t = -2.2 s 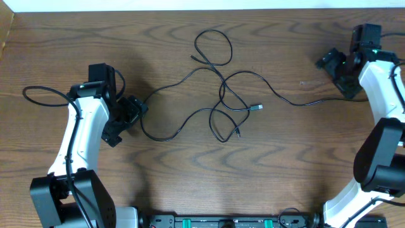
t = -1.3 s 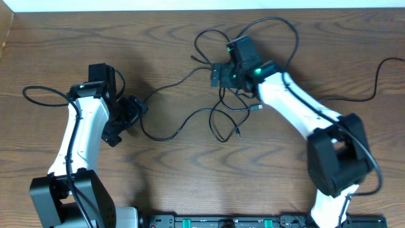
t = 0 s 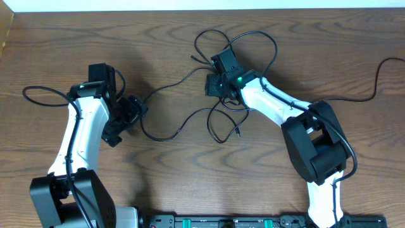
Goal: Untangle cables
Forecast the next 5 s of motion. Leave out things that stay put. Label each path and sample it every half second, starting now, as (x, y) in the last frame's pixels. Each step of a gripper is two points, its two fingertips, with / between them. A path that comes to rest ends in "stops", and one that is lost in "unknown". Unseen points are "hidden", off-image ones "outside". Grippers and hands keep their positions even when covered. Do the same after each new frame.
short black USB cable: (304, 91) (295, 88) (273, 78) (284, 69) (296, 63) (307, 63) (310, 65) (310, 63) stops
robot's right gripper: (206, 86)/(221, 88) (207, 92)/(209, 92) (179, 76)/(179, 76) (199, 50)/(199, 50) (280, 23)/(280, 23) (321, 46)/(321, 46) (332, 78)/(334, 82) (330, 70)/(358, 79) (314, 62)/(339, 75) (311, 79)/(326, 89) (306, 74)/(317, 82)

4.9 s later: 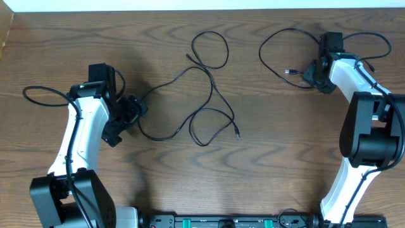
short black USB cable: (310, 60) (308, 58) (308, 58) (308, 58) (312, 61) (364, 73) (387, 87) (386, 85) (383, 82) stops
robot's right gripper: (311, 79)/(321, 85) (302, 65)/(320, 80) (307, 64)/(323, 80) (314, 69)/(327, 82) (325, 79)/(325, 79) (387, 96)/(387, 96) outside (390, 76)/outside (282, 55)/(310, 55) (224, 84)/(247, 70) (214, 116)/(234, 100)

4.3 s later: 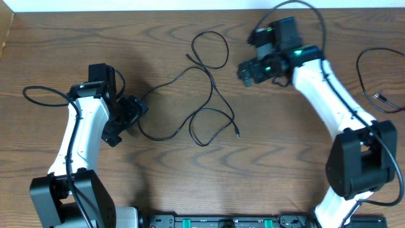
long black cable: (196, 95) (196, 95) (196, 95) (202, 92) (237, 74) (260, 68) (261, 65) (245, 66) (244, 70) stops
robot's right gripper: (239, 74)/(264, 63) (215, 105)/(235, 90) (220, 121)/(233, 110) (230, 113)/(230, 113) (282, 93)/(282, 93) (321, 99)/(321, 99) (311, 94)/(311, 94) (291, 93)/(291, 93) (290, 80)/(314, 60) (250, 89)/(269, 69) (231, 97)/(248, 77)

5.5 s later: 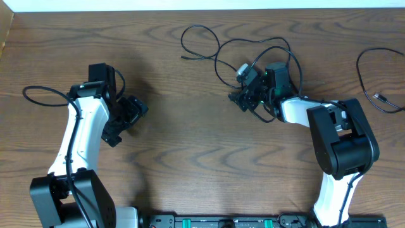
long black cable: (244, 70) (243, 70) (247, 69) (268, 66) (284, 65) (276, 66) (269, 64) (266, 63) (265, 62) (274, 56) (314, 58)
robot's right gripper: (230, 96)/(244, 80) (236, 91)/(237, 91) (237, 89)/(237, 89) (287, 43)/(287, 43) (341, 43)/(341, 43) (291, 52)/(291, 52) (238, 81)/(258, 78) (245, 89)/(263, 79) (247, 88)/(255, 80) (258, 75)/(268, 69) (352, 75)/(365, 77)

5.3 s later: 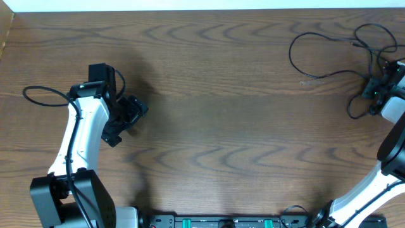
long black cable: (347, 64) (330, 58) (306, 50) stops
robot's right gripper: (372, 83)/(384, 88) (320, 66)/(331, 69) (304, 57)/(325, 65) (319, 49)/(351, 56) (320, 56)/(353, 63) (316, 72)/(348, 80) stops

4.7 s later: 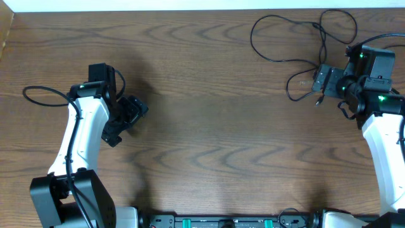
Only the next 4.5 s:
robot's left gripper: (121, 137)/(142, 115) (121, 137)/(142, 115) (122, 132)/(143, 110) (123, 132)/(142, 114) (129, 127)/(154, 122) (131, 124)/(161, 126) (129, 126)/(160, 129) (127, 126)/(159, 130) stops

